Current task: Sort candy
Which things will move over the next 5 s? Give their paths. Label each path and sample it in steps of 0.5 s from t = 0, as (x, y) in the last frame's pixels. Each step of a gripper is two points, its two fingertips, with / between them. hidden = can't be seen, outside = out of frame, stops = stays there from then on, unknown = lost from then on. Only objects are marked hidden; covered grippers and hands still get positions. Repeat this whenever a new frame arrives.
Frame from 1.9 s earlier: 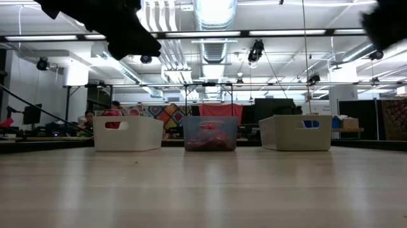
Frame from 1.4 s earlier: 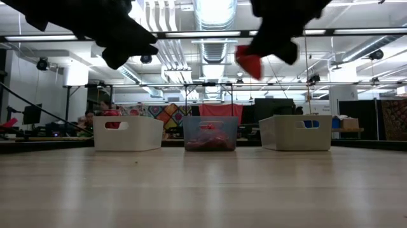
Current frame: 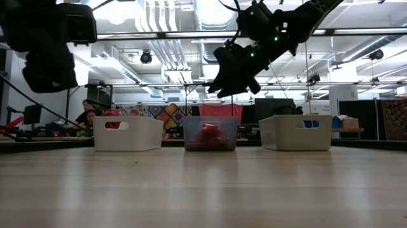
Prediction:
red wrapped candy: hidden hidden hidden hidden hidden hidden (27, 35) (96, 12) (134, 14) (138, 16) (138, 16)
robot's left gripper: (74, 83)/(71, 69) (27, 96)/(20, 78) outside outside outside outside (6, 78)/outside outside (146, 15)/(149, 11) (151, 15)/(155, 11) (152, 17)/(156, 13)
robot's right gripper: (211, 91)/(218, 96) (213, 74)/(218, 81) (212, 74)/(218, 80) (212, 71)/(217, 78) (212, 72)/(217, 79) (213, 72)/(218, 79) (215, 51)/(216, 60) (190, 14)/(190, 29) (156, 22)/(161, 35) (137, 13)/(144, 27) (139, 18)/(143, 25)

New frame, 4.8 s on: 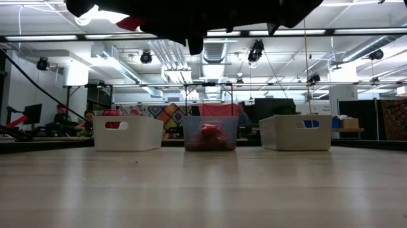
red wrapped candy: (138, 16) (139, 17) (140, 18) (188, 53) (236, 86) (280, 118) hidden hidden hidden hidden hidden
robot's left gripper: (152, 17)/(156, 13) (152, 17)/(156, 14) (146, 18)/(153, 10) (130, 18)/(133, 9) (128, 21)/(129, 12) (128, 22)/(130, 13) (124, 24)/(125, 14) (34, 13)/outside outside outside outside
robot's right gripper: (136, 12)/(143, 25) (142, 24)/(142, 25) (143, 27)/(143, 27) (175, 59)/(175, 59) (271, 82)/(271, 82) (287, 109)/(289, 109) (283, 106)/(289, 104) (272, 88)/(277, 88) (268, 83)/(273, 84) (264, 80)/(270, 81) (263, 79)/(268, 81)

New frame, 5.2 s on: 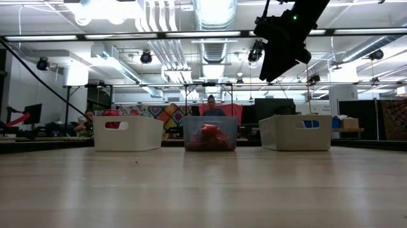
yellow wrapped candy: hidden hidden hidden (124, 77) (128, 98) hidden hidden hidden hidden hidden hidden
robot's left gripper: outside outside outside (117, 66)/(117, 65) (132, 96)/(133, 96) (127, 118)/(129, 119) (126, 104)/(131, 106) (112, 85)/(109, 79) (104, 67)/(97, 60) (92, 51)/(79, 42) (84, 28)/(67, 18)
robot's right gripper: (263, 79)/(268, 81) (263, 79)/(268, 81) (263, 79)/(268, 81) (263, 79)/(268, 81) (263, 79)/(268, 81) (263, 79)/(268, 80) (252, 78)/(256, 79) (263, 70)/(262, 72) (295, 64)/(293, 67) (311, 67)/(309, 68) (317, 72)/(316, 72)

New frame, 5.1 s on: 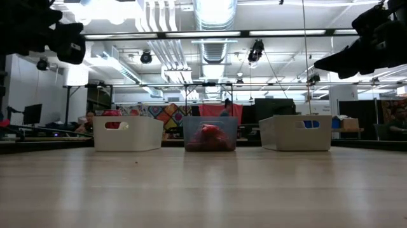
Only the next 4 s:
robot's left gripper: (80, 27)/(63, 17) (79, 45)/(76, 44) (83, 61)/(81, 60) (84, 66)/(82, 65) stops
robot's right gripper: (317, 71)/(316, 72) (318, 82)/(317, 82) (317, 82)/(316, 83) (317, 78)/(316, 79) (314, 61)/(313, 62) (375, 29)/(369, 30) (393, 27)/(385, 28) stops

